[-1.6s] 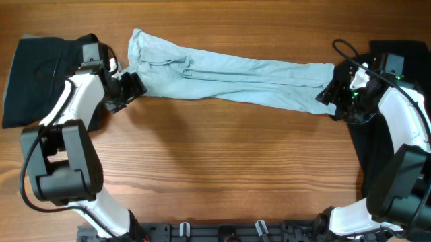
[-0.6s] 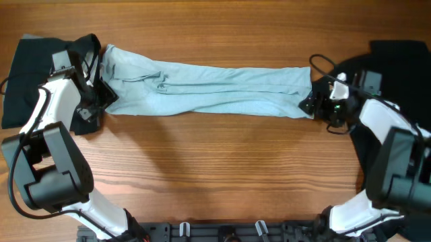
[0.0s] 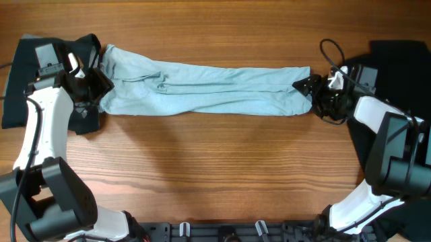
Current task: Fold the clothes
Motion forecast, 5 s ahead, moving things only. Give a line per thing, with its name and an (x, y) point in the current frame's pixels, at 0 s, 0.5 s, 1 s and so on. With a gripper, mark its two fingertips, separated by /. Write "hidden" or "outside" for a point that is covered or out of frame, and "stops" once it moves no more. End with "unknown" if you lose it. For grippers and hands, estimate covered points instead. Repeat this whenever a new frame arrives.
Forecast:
light blue shirt: (200, 87) (224, 88) (230, 90) (215, 91) stops
robot's left gripper: (97, 97)/(112, 84) (98, 98)/(113, 85) (91, 86)/(106, 74) (91, 88)/(107, 76) (91, 89)/(107, 75) (92, 90)/(107, 77) (92, 91)/(108, 77) (92, 91)/(108, 77) (92, 92)/(109, 77) stops
robot's right gripper: (294, 85)/(303, 100) (305, 96)/(305, 96) (328, 62)/(329, 63) (252, 79)/(253, 79) (236, 76)/(257, 78) (246, 106)/(261, 110) (247, 104)/(247, 105) (232, 73)/(250, 81) (228, 102)/(243, 104) (219, 106)/(235, 99) (228, 109)/(234, 106)

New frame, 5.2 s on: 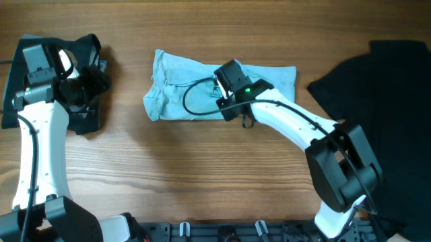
light blue shirt: (215, 91) (215, 91) (215, 91) (215, 91) (217, 90) (215, 85) (233, 90) (239, 92) (238, 92) stops
robot's left gripper: (93, 95)/(110, 80) (92, 93)/(110, 78) (142, 92)/(169, 84) (150, 83)/(172, 81) (171, 88)/(173, 88) (171, 59)/(171, 59) (251, 86)/(258, 89) (205, 57)/(224, 61) (145, 40)/(164, 39) stops
robot's right gripper: (230, 104)/(231, 104) (217, 109)/(237, 98) (265, 61)/(289, 67) (267, 70)/(289, 78) (267, 70)/(288, 78) (271, 65)/(293, 74) (315, 56)/(334, 71) (268, 77)/(287, 80) (241, 80)/(259, 84) (252, 62)/(253, 62) (256, 96)/(271, 97)

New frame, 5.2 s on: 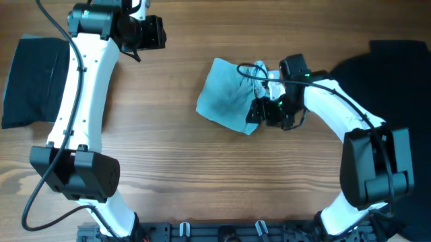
light blue shirt: (236, 94) (236, 94) (238, 93) (245, 90) (245, 90) (245, 90) (246, 90) (246, 90) (248, 90) (240, 79) (241, 79)
robot's left gripper: (145, 41)/(165, 39) (145, 40)/(165, 38) (144, 39)/(165, 37) (144, 36)/(166, 34) (146, 50)/(171, 48) (166, 61)/(184, 60) (224, 106)/(233, 107) (212, 86)/(213, 85) (231, 110)/(231, 110) (189, 66)/(194, 61) (213, 102)/(231, 88)
robot's right gripper: (247, 120)/(266, 123) (244, 130)/(256, 133) (244, 117)/(244, 117) (267, 98)/(290, 99) (264, 96)/(265, 96) (278, 98)/(304, 103) (273, 92)/(297, 100) (268, 89)/(268, 89) (262, 101)/(264, 102) (260, 80)/(269, 83) (255, 100)/(261, 103)

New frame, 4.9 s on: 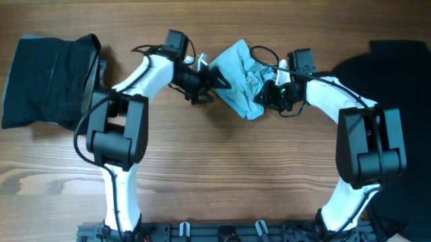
light blue shirt: (240, 79) (243, 80) (181, 50) (84, 58) (47, 88) stops
robot's left gripper: (215, 99)/(230, 87) (240, 93)/(248, 85) (191, 84)/(192, 83) (45, 56)/(47, 52) (36, 99)/(48, 70) (47, 98)/(96, 97) (59, 139)/(119, 148) (60, 139)/(119, 148) (59, 139)/(119, 148) (59, 139)/(119, 148) (71, 136)/(127, 146)
robot's right gripper: (255, 100)/(261, 103) (252, 102)/(258, 105) (263, 93)/(271, 95) (263, 86)/(271, 89) (257, 80)/(268, 83) (276, 106)/(294, 96) (281, 108)/(310, 104) (295, 148)/(335, 123) (281, 139)/(315, 121) stops

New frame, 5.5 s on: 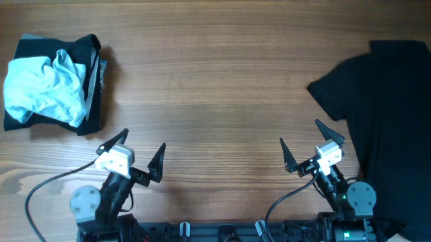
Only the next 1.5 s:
robot's left gripper: (128, 131)/(163, 144) (136, 125)/(170, 142) stops

